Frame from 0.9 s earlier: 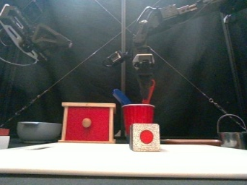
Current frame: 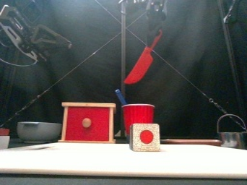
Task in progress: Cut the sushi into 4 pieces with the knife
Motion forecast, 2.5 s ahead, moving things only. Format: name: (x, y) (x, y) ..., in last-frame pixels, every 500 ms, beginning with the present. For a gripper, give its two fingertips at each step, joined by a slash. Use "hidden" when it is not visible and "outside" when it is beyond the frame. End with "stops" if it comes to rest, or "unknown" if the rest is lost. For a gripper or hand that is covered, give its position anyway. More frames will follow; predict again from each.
red plastic knife: (142, 63) (137, 49) (137, 53) (136, 56) (135, 61) (135, 63)
left gripper: (71, 46)/(46, 61) (77, 43)/(55, 60) (93, 47)/(78, 64) (108, 52)/(102, 67) (116, 57)/(113, 71) (116, 61)/(113, 68)
right gripper: (149, 46)/(148, 45) (151, 35)/(149, 34) (154, 42)/(152, 40) (156, 49)/(155, 46) (157, 54)/(155, 52) (156, 56)/(155, 54)

